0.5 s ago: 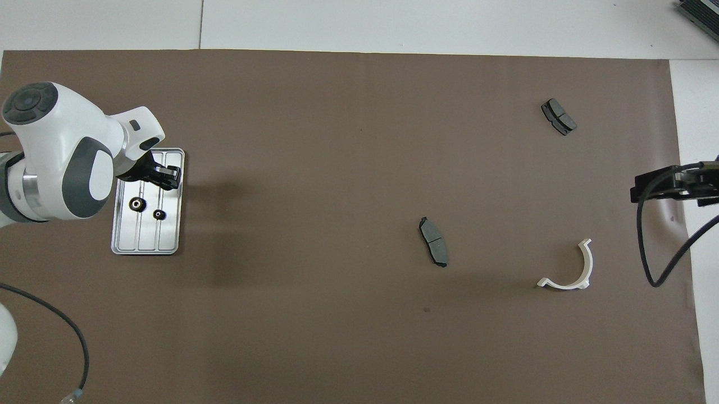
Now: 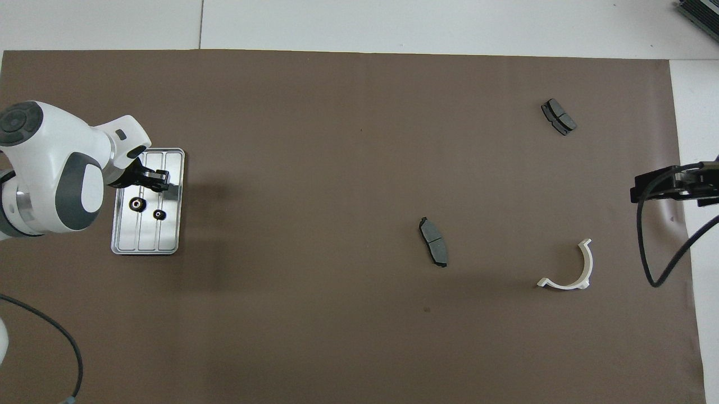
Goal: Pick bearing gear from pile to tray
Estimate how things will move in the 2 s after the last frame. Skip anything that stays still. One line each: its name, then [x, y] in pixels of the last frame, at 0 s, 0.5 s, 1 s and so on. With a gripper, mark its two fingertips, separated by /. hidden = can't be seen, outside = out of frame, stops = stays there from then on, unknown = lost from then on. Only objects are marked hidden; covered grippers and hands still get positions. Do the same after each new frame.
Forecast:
robot's left gripper: [162, 182]/[147, 181] [162, 177]/[135, 175] [144, 167]/[101, 165] [83, 170]/[23, 169] [52, 186]/outside

